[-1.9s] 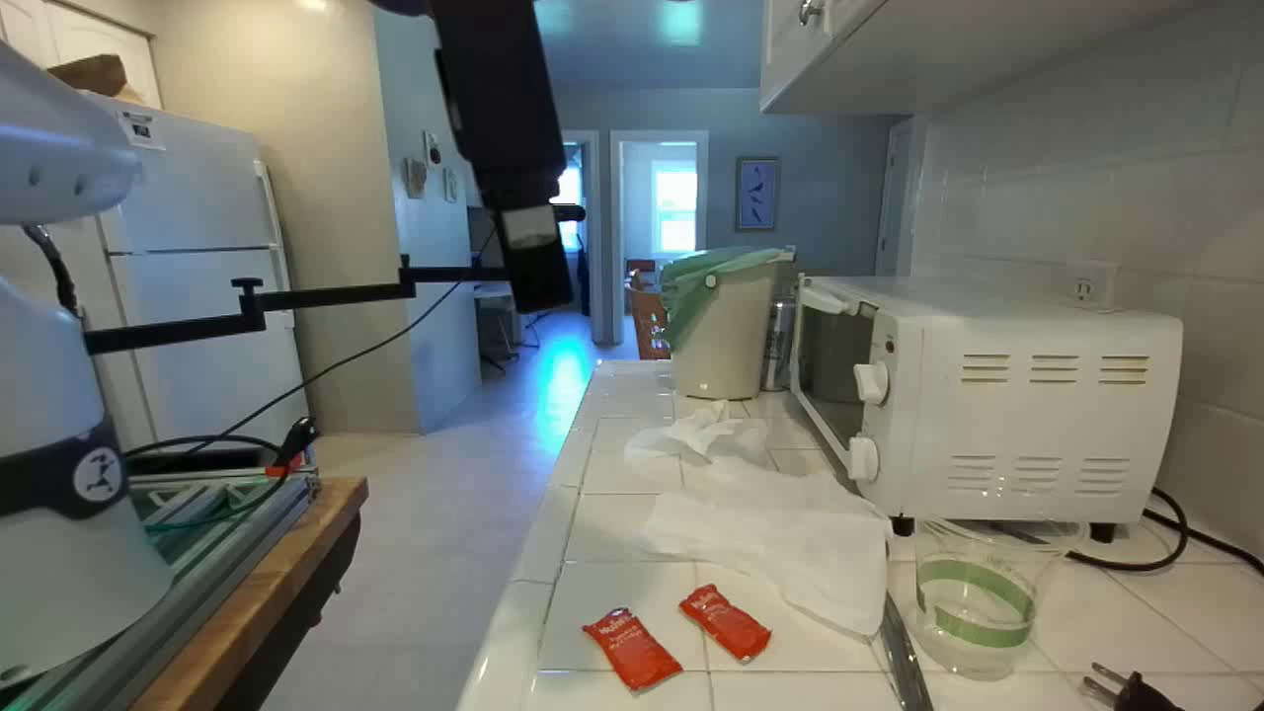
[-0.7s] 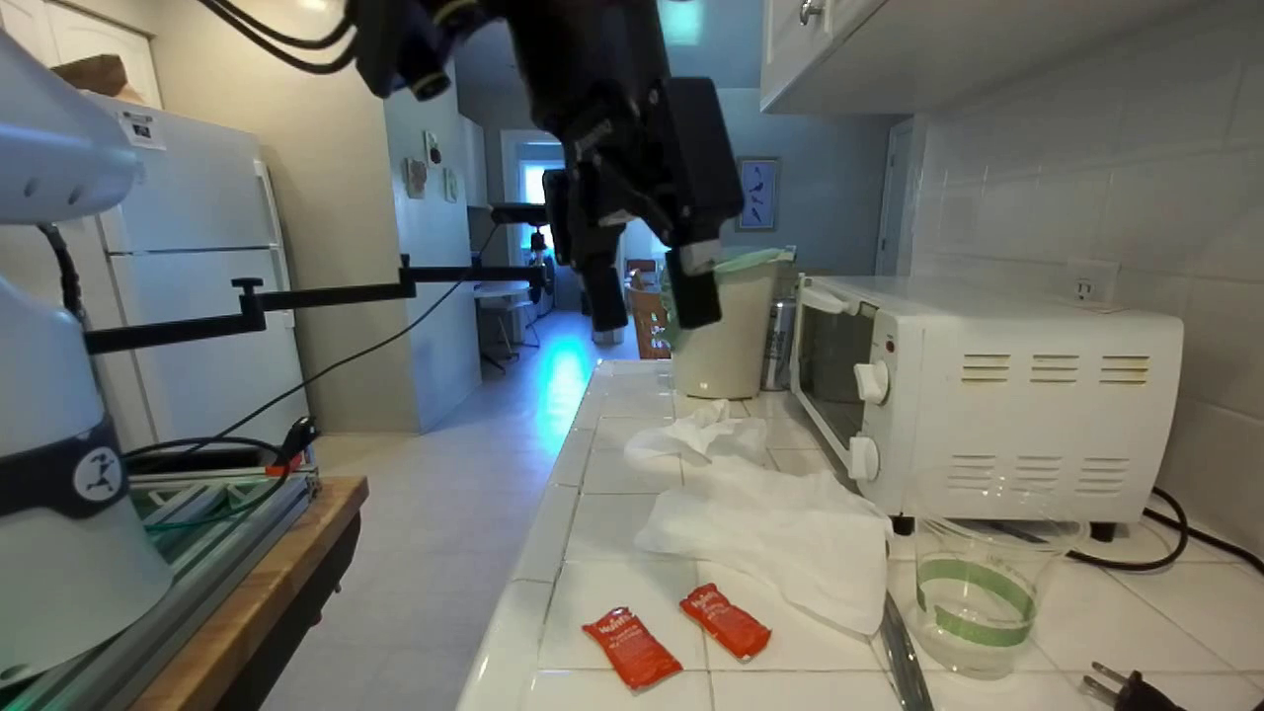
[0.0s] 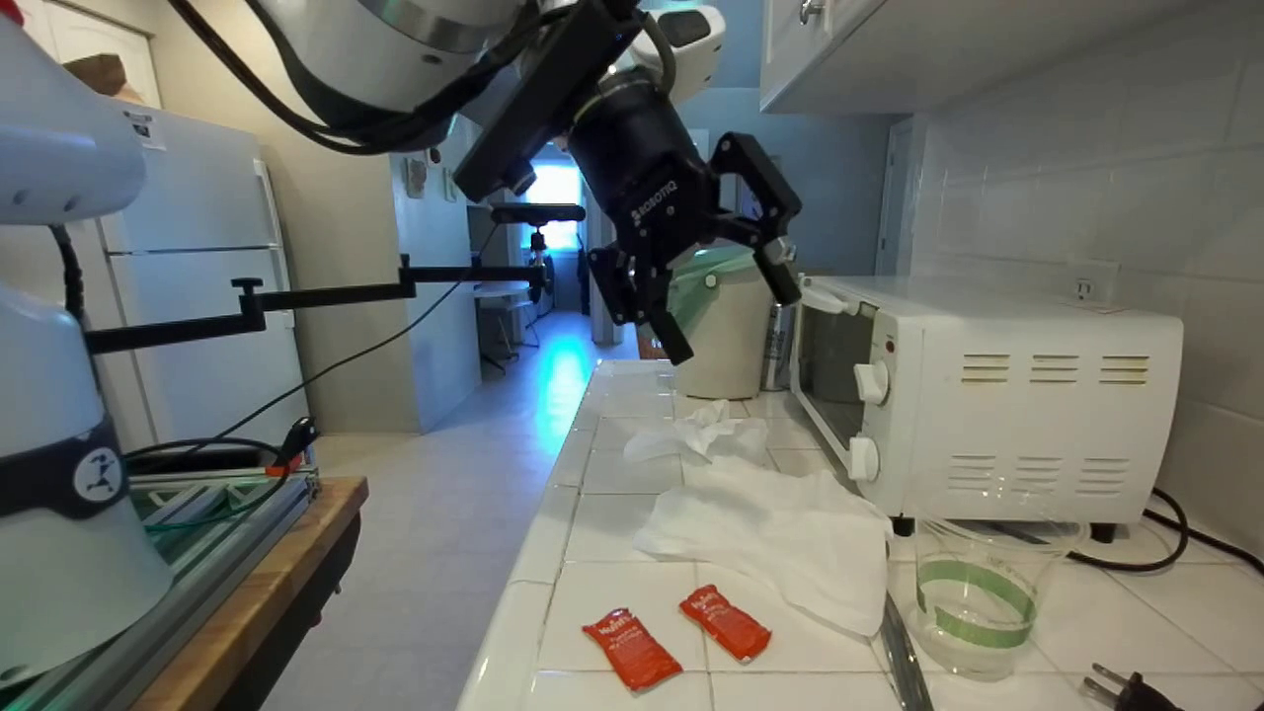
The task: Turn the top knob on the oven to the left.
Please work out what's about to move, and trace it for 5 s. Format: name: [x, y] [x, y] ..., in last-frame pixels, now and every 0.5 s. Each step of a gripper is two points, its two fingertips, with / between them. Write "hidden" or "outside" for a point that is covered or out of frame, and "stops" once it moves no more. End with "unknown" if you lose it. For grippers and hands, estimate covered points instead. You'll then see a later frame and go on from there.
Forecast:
gripper: [791, 303]/[690, 359] [790, 275]/[707, 343] [816, 320]/[737, 383] [847, 352]/[774, 413] [870, 360]/[801, 422] [871, 358]/[802, 421] [867, 347]/[803, 412] [870, 336]/[812, 405] [866, 345]/[820, 404] [873, 350]/[841, 394] [869, 361]/[853, 383]

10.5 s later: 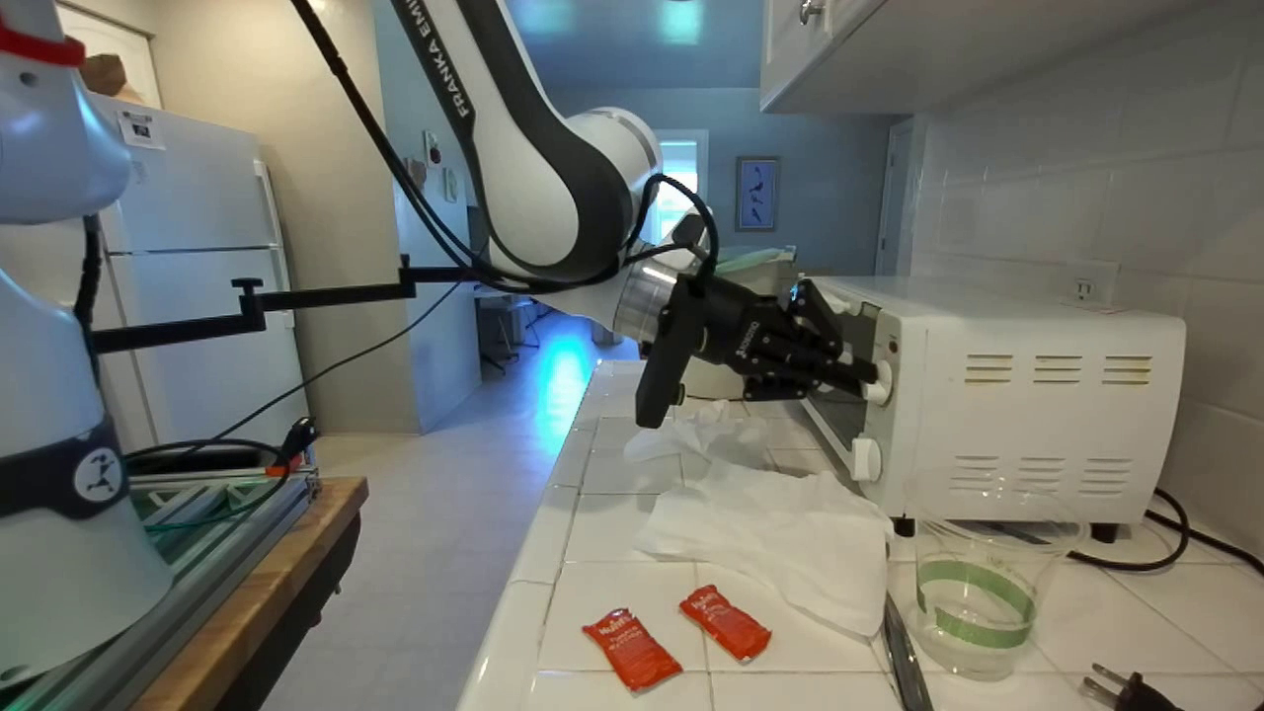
white toaster oven: [989, 401] [989, 401] [1006, 408] stops
white oven knob: [877, 381] [877, 381] [902, 394] [914, 400] [916, 401] [918, 403] [917, 403] [914, 403] stops
gripper: [870, 377]/[862, 386] [870, 377]/[862, 387] [888, 386]/[880, 396] [906, 395]/[898, 408] [906, 395]/[898, 408] [907, 395]/[899, 410] [904, 395]/[898, 410] [900, 395]/[894, 409] [894, 397]/[889, 410] [861, 441]/[849, 465] [824, 439]/[784, 496]

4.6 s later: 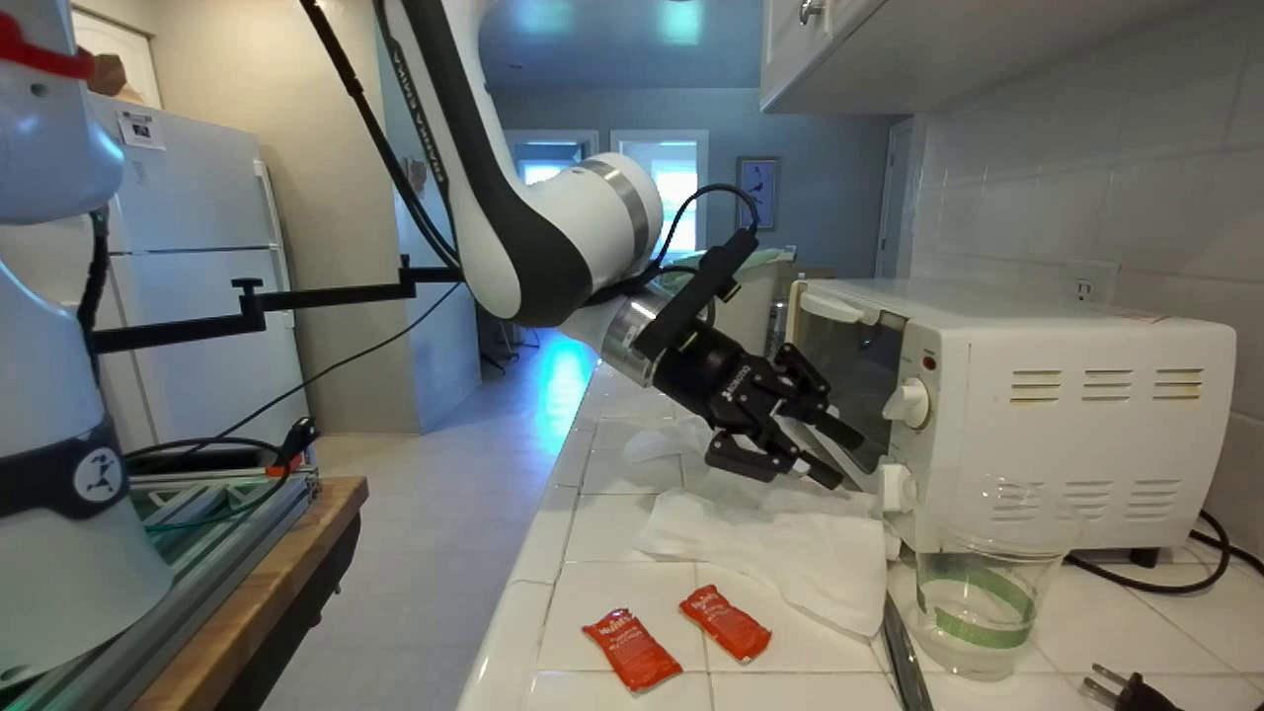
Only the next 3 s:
gripper: [857, 444]/[840, 477] [814, 433]/[768, 494] [788, 414]/[728, 467] [738, 424]/[661, 460] [695, 410]/[620, 428] [706, 347]/[633, 355] [704, 330]/[630, 335]

